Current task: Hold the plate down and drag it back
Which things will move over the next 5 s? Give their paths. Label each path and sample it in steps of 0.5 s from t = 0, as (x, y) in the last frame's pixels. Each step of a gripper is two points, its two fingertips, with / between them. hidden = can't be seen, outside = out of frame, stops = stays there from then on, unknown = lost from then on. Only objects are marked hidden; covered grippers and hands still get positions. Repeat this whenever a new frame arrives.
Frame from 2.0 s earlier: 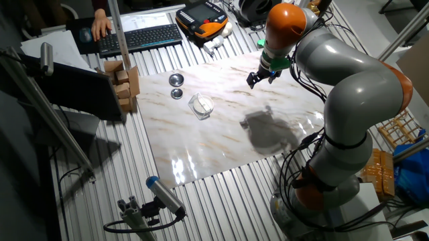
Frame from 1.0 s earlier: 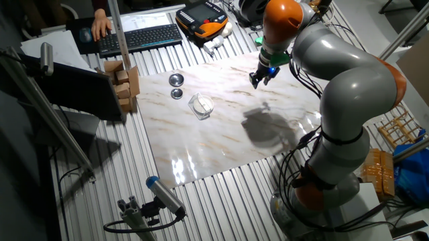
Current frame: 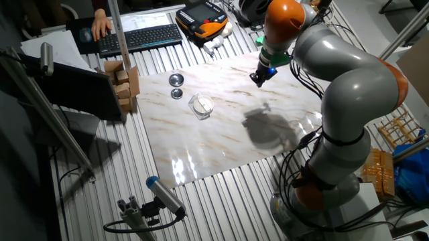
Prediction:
gripper: (258, 86)/(258, 86) (254, 88)/(254, 88) (248, 92)/(248, 92) (245, 94)/(245, 94) (242, 95)/(242, 95) (239, 97)/(239, 97) (239, 97)/(239, 97) (239, 97)/(239, 97) (239, 97)/(239, 97) (238, 98)/(238, 98) (231, 97)/(231, 97)

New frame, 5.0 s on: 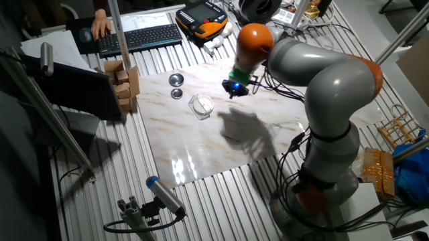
gripper: (229, 97)/(229, 97) (224, 99)/(224, 99) (220, 101)/(220, 101) (219, 101)/(219, 101) (219, 102)/(219, 102) (219, 101)/(219, 101) (216, 101)/(216, 101) (213, 101)/(213, 101) stops

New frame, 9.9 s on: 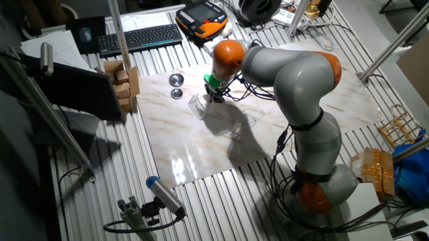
white round plate: (206, 102) (207, 101) (209, 101) (211, 100) (212, 100) (212, 100) (213, 100) (215, 100) (216, 99) stops
gripper: (210, 101)/(210, 101) (213, 100)/(213, 100) (216, 99)/(216, 99) (216, 99)/(216, 99) (216, 99)/(216, 99) (217, 99)/(217, 99) (218, 98)/(218, 98) (220, 98)/(220, 98) (221, 97)/(221, 97) (223, 97)/(223, 97) (225, 97)/(225, 97)

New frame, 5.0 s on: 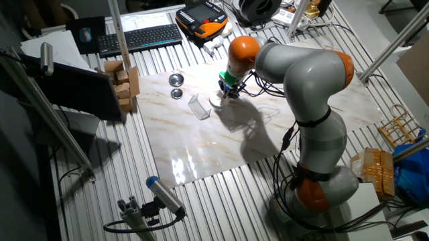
white round plate: (219, 98) (221, 98) (223, 97) (223, 97) (224, 97) (224, 97) stops

